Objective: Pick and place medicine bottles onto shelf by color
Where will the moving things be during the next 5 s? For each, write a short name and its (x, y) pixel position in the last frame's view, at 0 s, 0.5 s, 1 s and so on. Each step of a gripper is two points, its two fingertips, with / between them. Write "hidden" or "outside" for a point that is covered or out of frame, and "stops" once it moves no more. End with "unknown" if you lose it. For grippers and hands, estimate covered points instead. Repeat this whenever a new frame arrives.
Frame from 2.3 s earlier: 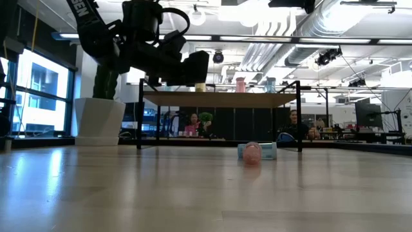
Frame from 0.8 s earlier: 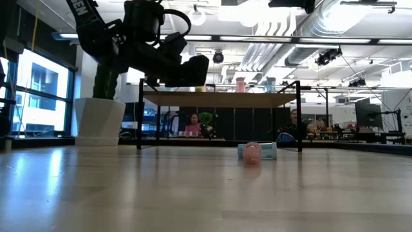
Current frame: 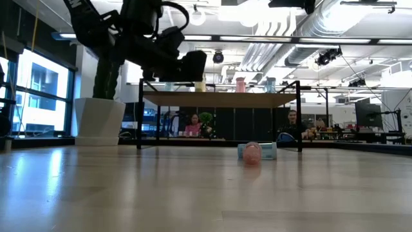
robot's left gripper: (189, 77)/(201, 77) (185, 66)/(196, 65) (184, 47)/(191, 43) (155, 48)/(157, 42) (153, 50)/(154, 44) stops
robot's right gripper: outside/(268, 6) outside/(268, 6) (270, 3)/(273, 16) (284, 41)/(288, 51) (318, 63)/(323, 72) (401, 76)/(407, 87) outside outside outside outside outside

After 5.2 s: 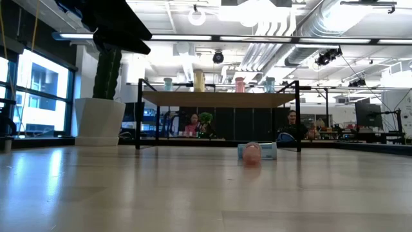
blue medicine bottle: hidden hidden hidden hidden hidden hidden (395, 56) (337, 40) (332, 52) (317, 56) (300, 56)
robot's left gripper: (151, 52)/(152, 41) (151, 52)/(152, 41) (151, 52)/(152, 41) (151, 52)/(152, 41) (151, 52)/(152, 41) (151, 52)/(152, 41) (151, 52)/(152, 42) (152, 51)/(151, 43) (162, 34)/(158, 31) (166, 25)/(163, 19) (174, 28)/(168, 34)
robot's right gripper: outside outside outside outside outside outside (385, 62)/(373, 61) (316, 42)/(313, 40) (313, 48)/(314, 49) (301, 51)/(302, 57) (286, 49)/(289, 57)

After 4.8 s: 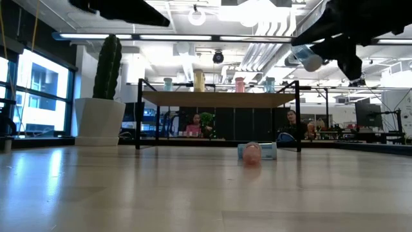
blue medicine bottle: (306, 57) (291, 51) (273, 40) (257, 31) (252, 26) (251, 25) (252, 25) (250, 27) (248, 30) (245, 37) (241, 46)
robot's left gripper: (169, 24)/(165, 24) (190, 23)/(185, 34) (216, 10)/(213, 34) (244, 19)/(241, 46) (248, 24)/(245, 48) (252, 21)/(250, 44) (254, 24)/(252, 40) (253, 27)/(252, 39) (253, 27)/(251, 39) (245, 36)/(247, 43) (241, 46)/(245, 48)
robot's right gripper: (291, 46)/(293, 54) (278, 44)/(281, 53) (262, 38)/(264, 48) (241, 28)/(242, 39) (238, 27)/(239, 38) (238, 25)/(239, 36) (238, 26)/(240, 37) (239, 28)/(241, 39) (237, 27)/(240, 48) (244, 20)/(246, 39) (257, 5)/(258, 18)

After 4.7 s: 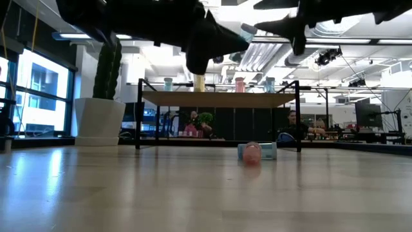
blue medicine bottle: (243, 42) (239, 48) (240, 49) (240, 49) (240, 49) (240, 49) (240, 49) (259, 37) (274, 35) (280, 58) (277, 70)
robot's left gripper: (243, 41)/(246, 46) (239, 48)/(244, 49) (239, 51)/(244, 50) (239, 51)/(244, 50) (239, 51)/(244, 50) (239, 51)/(244, 50) (239, 51)/(244, 50) (234, 55)/(244, 54) (217, 48)/(226, 47) (205, 53)/(213, 50) (205, 52)/(213, 50)
robot's right gripper: (252, 11)/(253, 28) (257, 13)/(258, 23) (249, 24)/(249, 33) (243, 33)/(244, 41) (237, 38)/(238, 44) (237, 40)/(238, 44) (237, 40)/(238, 44) (242, 39)/(244, 42) (275, 16)/(278, 19) (272, 55)/(276, 58) (268, 65)/(271, 67)

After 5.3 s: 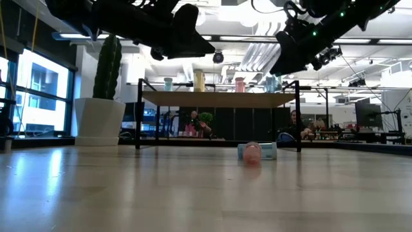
robot's left gripper: (205, 52)/(213, 50) (205, 52)/(213, 50) (205, 52)/(213, 50) (205, 52)/(213, 50) (205, 52)/(213, 50) (204, 54)/(213, 52) (197, 55)/(204, 55) (151, 48)/(151, 38) (52, 80)/(34, 62) outside outside
robot's right gripper: (270, 73)/(273, 74) (268, 77)/(272, 79) (268, 79)/(272, 80) (267, 79)/(273, 81) (267, 77)/(272, 78) (270, 61)/(276, 64) (269, 32)/(271, 38) (271, 35)/(269, 43) (257, 50)/(257, 57) (260, 42)/(259, 49) (257, 43)/(256, 48)

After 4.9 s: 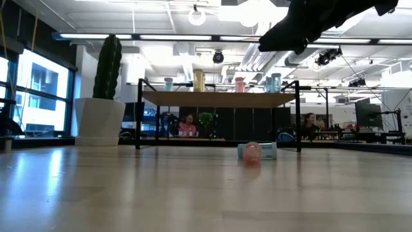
teal medicine bottle: hidden hidden hidden hidden hidden hidden hidden hidden hidden (76, 104) (190, 21)
robot's left gripper: outside outside outside outside outside outside outside outside outside (114, 126)/(113, 119) (211, 26)/(214, 11)
robot's right gripper: (259, 44)/(258, 50) (249, 43)/(250, 47) (247, 43)/(249, 47) (247, 43)/(249, 48) (248, 46)/(250, 51) (249, 48)/(251, 53) (249, 48)/(251, 53) (249, 48)/(251, 53) (249, 48)/(251, 52) (255, 21)/(252, 28) outside

